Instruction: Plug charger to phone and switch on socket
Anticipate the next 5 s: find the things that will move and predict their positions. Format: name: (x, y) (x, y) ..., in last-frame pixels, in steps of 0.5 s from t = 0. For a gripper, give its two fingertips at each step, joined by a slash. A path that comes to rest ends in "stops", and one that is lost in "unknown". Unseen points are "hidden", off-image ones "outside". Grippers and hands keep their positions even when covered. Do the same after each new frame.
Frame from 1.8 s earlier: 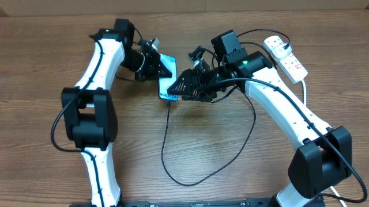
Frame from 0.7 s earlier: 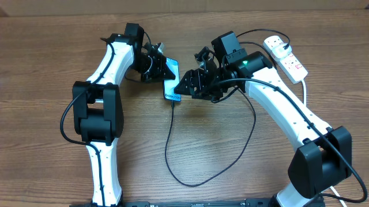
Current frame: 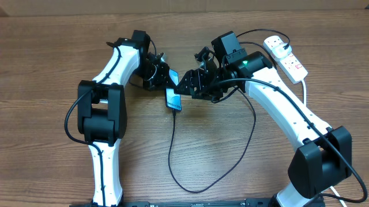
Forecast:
robot's left gripper: (174, 88)/(174, 88) (173, 90)/(175, 89) (168, 91)/(174, 89) (161, 94)/(170, 91) (150, 92)/(173, 87) (127, 51)/(158, 48) (125, 53)/(156, 50) stops
robot's right gripper: (177, 92)/(193, 95) (178, 92)/(193, 96) (178, 93)/(193, 96) (180, 94)/(198, 98) (187, 96)/(207, 100) (234, 72)/(257, 80) (303, 30)/(326, 41) (310, 34)/(339, 43) (303, 49)/(330, 56) (298, 56)/(324, 62) (295, 55)/(320, 63)

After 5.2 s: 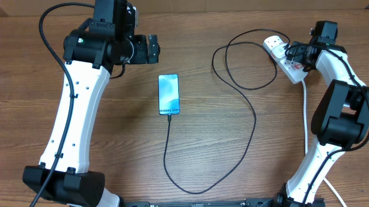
robot's right gripper: (293, 54)/(317, 62) (292, 55)/(316, 63) (292, 55)/(316, 64) (291, 57)/(314, 66) (291, 57)/(316, 67) (304, 59)/(337, 75) (263, 108)/(295, 114) (257, 117)/(288, 124) (256, 119)/(287, 126) (255, 119)/(285, 126) (257, 124)/(288, 128)

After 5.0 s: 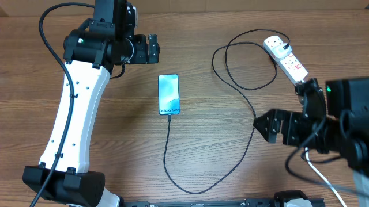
robot's right gripper: (257, 124)/(288, 128) (260, 136)/(291, 135) (254, 135)/(282, 130) (250, 141)/(278, 131) (251, 140)/(279, 129) (249, 130)/(278, 120) (248, 121)/(277, 113) (251, 118)/(281, 111) (252, 119)/(281, 114) (254, 118)/(283, 114) (257, 118)/(286, 114)

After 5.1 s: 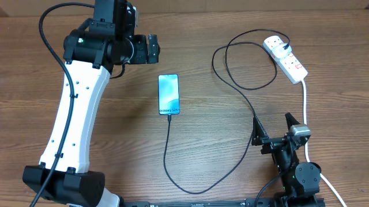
robot's left gripper: (124, 53)/(156, 50) (124, 53)/(156, 50) (124, 53)/(156, 50) (124, 53)/(156, 50) (125, 54)/(157, 52) (125, 68)/(157, 67) (125, 92)/(155, 92) (124, 102)/(153, 104) (122, 111)/(151, 117) (123, 115)/(151, 122) (118, 116)/(147, 123)

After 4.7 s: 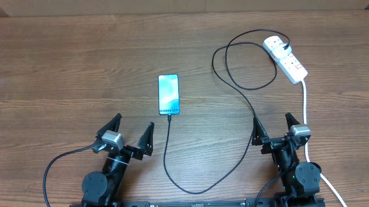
robot's left gripper: (121, 115)/(150, 123) (114, 115)/(144, 121) (104, 118)/(133, 117) (104, 123)/(132, 120) (104, 123)/(132, 120) (93, 124)/(123, 119) (90, 124)/(121, 120) (91, 123)/(123, 120) stops

